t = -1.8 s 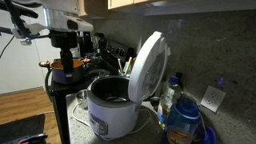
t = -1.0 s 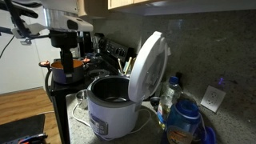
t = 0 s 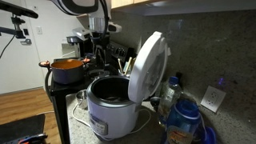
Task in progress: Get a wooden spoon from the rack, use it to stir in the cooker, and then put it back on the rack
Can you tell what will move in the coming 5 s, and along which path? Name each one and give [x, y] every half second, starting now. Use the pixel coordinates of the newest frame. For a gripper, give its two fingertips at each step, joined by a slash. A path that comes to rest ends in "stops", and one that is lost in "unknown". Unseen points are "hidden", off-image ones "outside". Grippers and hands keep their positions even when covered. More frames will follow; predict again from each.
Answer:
gripper: [106, 70]/[99, 64] [114, 62]/[106, 57] [121, 64]/[116, 58] [121, 63]/[117, 57] [117, 60]/[118, 55] [115, 65]/[121, 59] [118, 64]/[125, 57] [120, 61]/[127, 54] [118, 57]/[126, 51] [117, 61]/[125, 56] [117, 65]/[125, 59]

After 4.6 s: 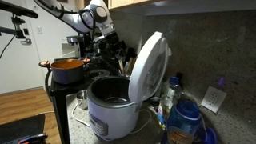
wooden spoon: [124, 76] [124, 76] [124, 76] [124, 76] [124, 76] [123, 73] [122, 69] [120, 65] [118, 58] [116, 51] [114, 48]
gripper: [117, 62]/[125, 56] [117, 65]/[125, 60] [117, 66]/[125, 61] [118, 67]/[124, 63] [122, 65]/[123, 64] [122, 63]/[123, 62] [119, 57]/[120, 56] [116, 49]/[117, 48] [113, 40]/[114, 40] [110, 32]/[111, 31] [107, 28]/[109, 28]

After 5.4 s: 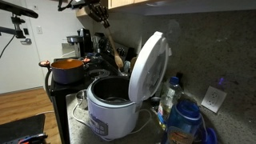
wooden spoon: [114, 48] [109, 43] [106, 45] [104, 59] [100, 70] [101, 73] [113, 67] [118, 63] [111, 68] [102, 72] [109, 71]
gripper: [107, 27]/[109, 27] [101, 19]/[103, 18] [96, 16]/[98, 15] [97, 34]/[100, 33] [93, 48]/[96, 48] [93, 52]/[96, 51] [109, 46]/[112, 45] [113, 49]/[115, 47] [105, 49]/[107, 49] [95, 53]/[98, 53] [103, 49]/[105, 48]

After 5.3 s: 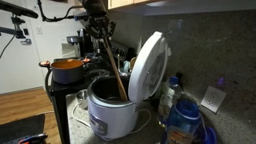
wooden spoon: [116, 71] [113, 69] [110, 69] [108, 70] [112, 55] [119, 35] [121, 44] [123, 54] [121, 54] stops
gripper: [107, 47]/[110, 47] [107, 49]/[109, 48] [104, 51]/[106, 50] [101, 50]/[103, 50] [101, 32]/[103, 31] [104, 11]/[106, 9] [113, 26]/[114, 24] [115, 39]/[116, 38] [113, 40]/[114, 39] [114, 41]/[115, 40] [115, 38]/[116, 37]

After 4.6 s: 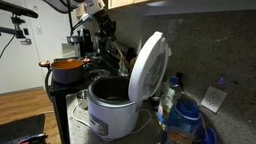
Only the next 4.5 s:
wooden spoon: [122, 55] [120, 54] [119, 53] [117, 53] [117, 55] [116, 59] [118, 64] [119, 68] stops
gripper: [114, 41]/[115, 40] [115, 37]/[116, 36] [112, 36]/[114, 35] [110, 36]/[111, 36] [108, 39]/[110, 38] [108, 42]/[110, 41] [110, 46]/[111, 45] [112, 52]/[113, 51] [112, 55]/[115, 53] [109, 53]/[117, 47]

